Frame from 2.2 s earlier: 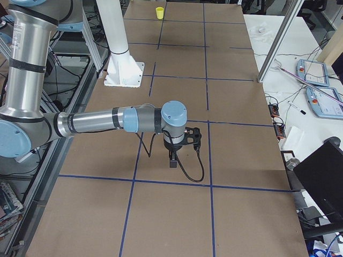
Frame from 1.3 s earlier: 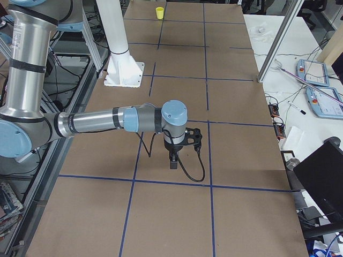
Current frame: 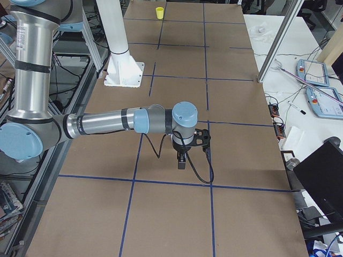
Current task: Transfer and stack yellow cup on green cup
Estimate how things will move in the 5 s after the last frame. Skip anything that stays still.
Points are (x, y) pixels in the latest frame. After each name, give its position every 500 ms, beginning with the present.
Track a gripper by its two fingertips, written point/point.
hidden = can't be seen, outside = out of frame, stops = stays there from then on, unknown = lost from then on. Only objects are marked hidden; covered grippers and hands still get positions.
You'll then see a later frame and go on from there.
robot's left gripper: outside/(183, 2) (184, 2)/(182, 6) (182, 9)/(181, 12) (182, 13)/(184, 18) (182, 18)/(186, 24) (181, 18)/(185, 25) (175, 8)/(180, 16) (168, 2)/(175, 9) (161, 5)/(169, 10) (158, 9)/(166, 12) (156, 12)/(164, 14)

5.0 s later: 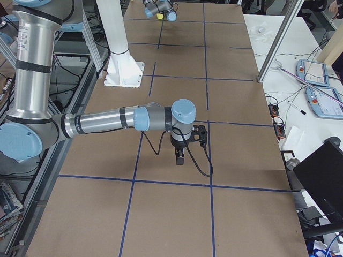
yellow cup: (160, 13) (160, 13) hidden hidden hidden hidden hidden hidden hidden hidden (201, 16)
robot's left gripper: (156, 12)/(164, 14) (153, 15)/(162, 16) (153, 16)/(161, 17) (152, 16)/(161, 16) (152, 15)/(161, 16) (152, 15)/(160, 16) (153, 13)/(159, 13) (157, 10)/(163, 11) (168, 10)/(174, 12) (187, 15)/(193, 17) (199, 19)/(203, 23)
robot's right gripper: (177, 144)/(179, 162) (176, 144)/(178, 162) (176, 144)/(177, 161) (176, 144)/(177, 161) (176, 142)/(177, 160) (176, 141)/(178, 157) (176, 140)/(178, 157) (176, 139)/(178, 156) (179, 136)/(182, 153) (182, 133)/(186, 150) (182, 129)/(188, 144)

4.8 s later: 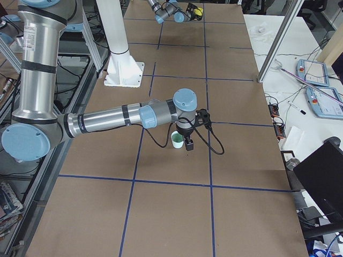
yellow cup: (198, 12) (205, 21) (211, 29) (209, 40) (204, 46) (199, 50) (195, 52) (193, 53) (191, 53) (189, 54) (187, 54)
robot's left gripper: (195, 17)/(200, 21) (205, 23)/(209, 27) (210, 34)/(211, 38) (207, 46)/(205, 50) (202, 53)/(198, 57) (196, 57)/(190, 61) (194, 58)/(188, 61) (193, 57)/(186, 61) (192, 57)/(185, 61) (190, 59)/(182, 62) (188, 59)/(181, 62)
robot's right gripper: (182, 131)/(188, 147) (181, 122)/(187, 137) (188, 99)/(192, 114) (195, 81)/(197, 95) (196, 65)/(195, 78) (195, 57)/(194, 69) (194, 53)/(193, 65) (195, 52)/(193, 63) (192, 50)/(191, 61) (191, 49)/(189, 60) (188, 50)/(187, 61)

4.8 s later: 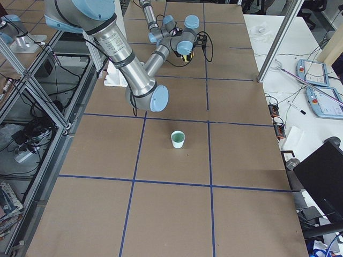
yellow cup: (187, 55) (187, 53) (187, 53) (188, 53) (188, 53) (196, 56) (208, 62) (208, 79) (209, 96) (209, 112) (199, 119)
robot's left gripper: (189, 59)/(181, 62) (188, 58)/(181, 61) (188, 57)/(181, 60) (188, 57)/(181, 60) (189, 55)/(180, 60) (189, 55)/(180, 60) (189, 55)/(180, 60) (189, 56)/(180, 60) (191, 54)/(182, 59) (200, 49)/(192, 55) (205, 48)/(199, 54)
robot's right gripper: (189, 49)/(188, 60) (187, 51)/(186, 62) (185, 53)/(184, 62) (184, 56)/(184, 59) (184, 55)/(184, 57) (191, 55)/(191, 56) (206, 67)/(206, 67) (213, 89)/(212, 90) (209, 111)/(208, 112) (204, 119)/(204, 120) (196, 124)/(196, 124)

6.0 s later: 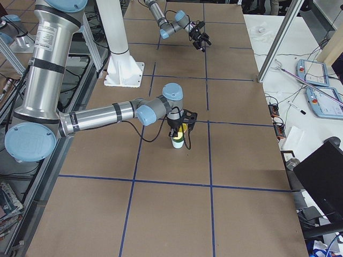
robot's left gripper: (207, 48)/(201, 54) (207, 48)/(201, 54) (207, 48)/(201, 54) (207, 48)/(201, 54) (209, 47)/(204, 53) (212, 34)/(209, 41) (213, 19)/(211, 25) (211, 4)/(208, 10) (197, 1)/(194, 5) outside/(190, 3) outside/(191, 1)
robot's right gripper: (176, 135)/(176, 136) (176, 136)/(176, 136) (177, 138)/(176, 138) (178, 132)/(175, 140) (184, 120)/(179, 134) (191, 119)/(187, 134) (196, 127)/(193, 143) (197, 136)/(195, 153) (196, 140)/(195, 158) (194, 140)/(193, 157) (193, 141)/(192, 158)

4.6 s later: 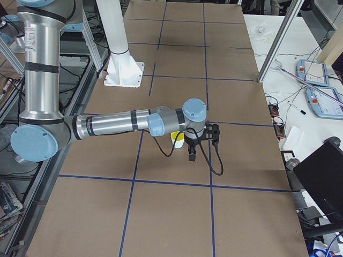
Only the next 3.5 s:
robot's right gripper: (193, 141)/(192, 158) (194, 141)/(194, 158) (195, 144)/(194, 161) (193, 143)/(193, 160) (190, 142)/(189, 159) (188, 144)/(187, 161) (185, 147)/(184, 164) (184, 148)/(182, 165)

